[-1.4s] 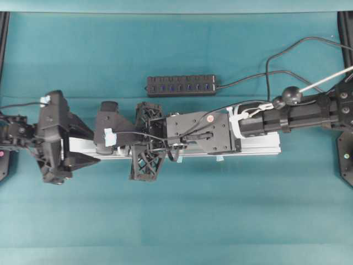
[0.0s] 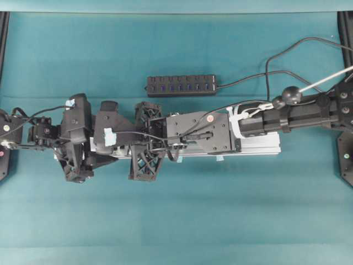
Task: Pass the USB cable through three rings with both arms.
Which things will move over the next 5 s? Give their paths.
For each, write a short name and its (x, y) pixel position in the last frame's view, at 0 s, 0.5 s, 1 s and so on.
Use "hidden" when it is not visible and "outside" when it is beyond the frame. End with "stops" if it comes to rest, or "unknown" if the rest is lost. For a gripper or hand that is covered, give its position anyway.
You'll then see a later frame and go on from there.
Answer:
black USB cable: (185, 145) (185, 145) (185, 145) (184, 145) (181, 144) (175, 143) (170, 142) (169, 142) (167, 141) (165, 141) (163, 141)
robot's left gripper: (109, 148) (108, 148) (108, 148) (108, 148) (97, 148) (85, 145) (84, 142) (83, 142) (82, 141) (80, 138) (79, 137)
robot's right gripper: (130, 147) (130, 147) (130, 147) (129, 148) (134, 146) (159, 144) (177, 136) (191, 132) (202, 128) (223, 126) (229, 126)

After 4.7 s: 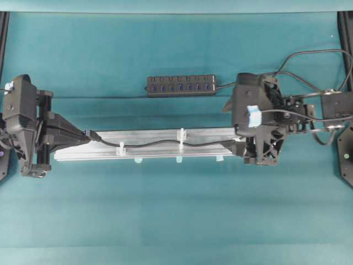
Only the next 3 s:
robot's right gripper: (230, 126) (228, 126) (228, 126) (227, 126) (224, 127) stops

